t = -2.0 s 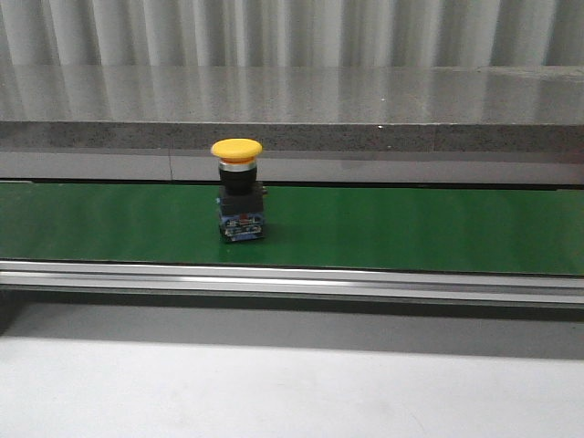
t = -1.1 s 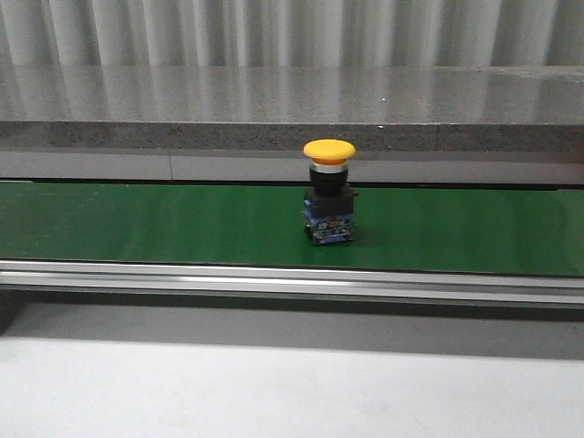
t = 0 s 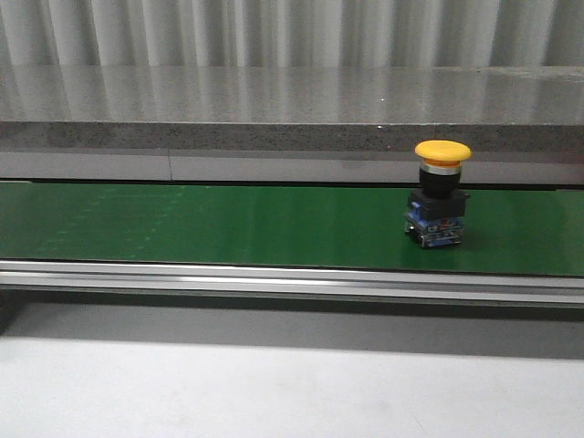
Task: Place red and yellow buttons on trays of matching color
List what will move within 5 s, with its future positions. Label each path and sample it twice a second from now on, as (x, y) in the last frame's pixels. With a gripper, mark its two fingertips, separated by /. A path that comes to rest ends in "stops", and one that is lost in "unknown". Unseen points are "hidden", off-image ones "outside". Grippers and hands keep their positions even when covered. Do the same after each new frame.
yellow push button: (439, 193) (492, 195) (544, 196) (580, 197) hidden hidden hidden hidden hidden hidden hidden
robot's right gripper: outside outside outside (552, 173)/outside outside outside outside outside outside outside outside

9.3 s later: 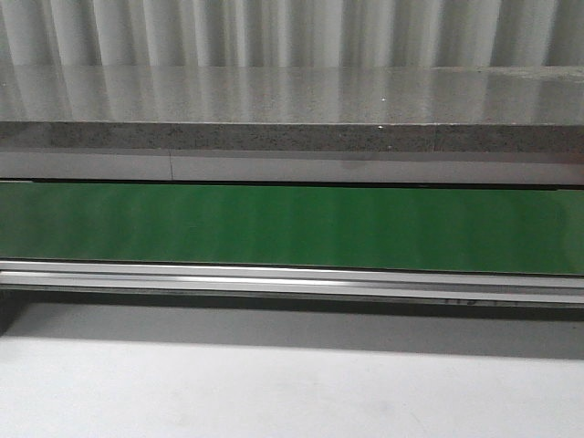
yellow push button: hidden hidden hidden hidden (4, 186) (25, 186) (67, 187) (114, 188) (162, 189) (206, 189) (252, 191)

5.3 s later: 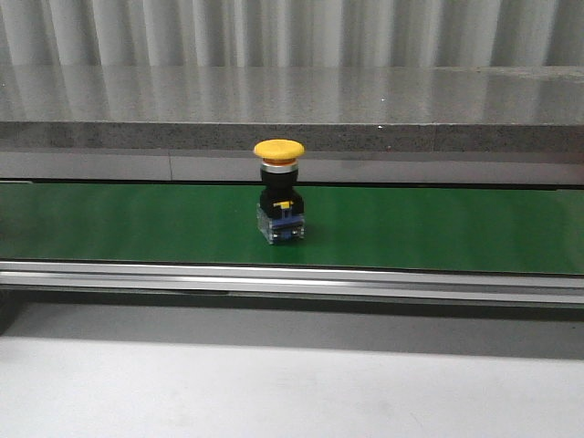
yellow push button: (280, 192) (328, 192) (375, 193) (421, 194) (472, 195) (523, 196) (564, 197) hidden hidden hidden hidden
red push button: hidden hidden (5, 188) (34, 186) (79, 187) (124, 187) (170, 188) (215, 189) (260, 190) (306, 190) (354, 191)
robot's right gripper: outside outside outside outside outside outside (546, 174)/outside outside outside outside outside

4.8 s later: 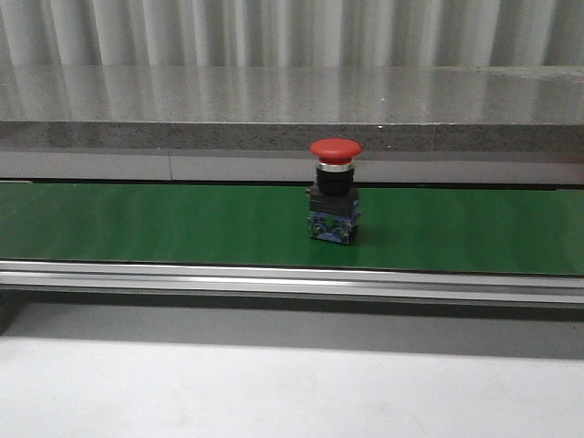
red push button: (334, 191) (383, 192) (433, 192) (480, 194) (527, 195) (574, 197) (582, 191) hidden hidden hidden hidden
robot's right gripper: outside outside outside outside outside outside (582, 159)/outside outside outside outside outside

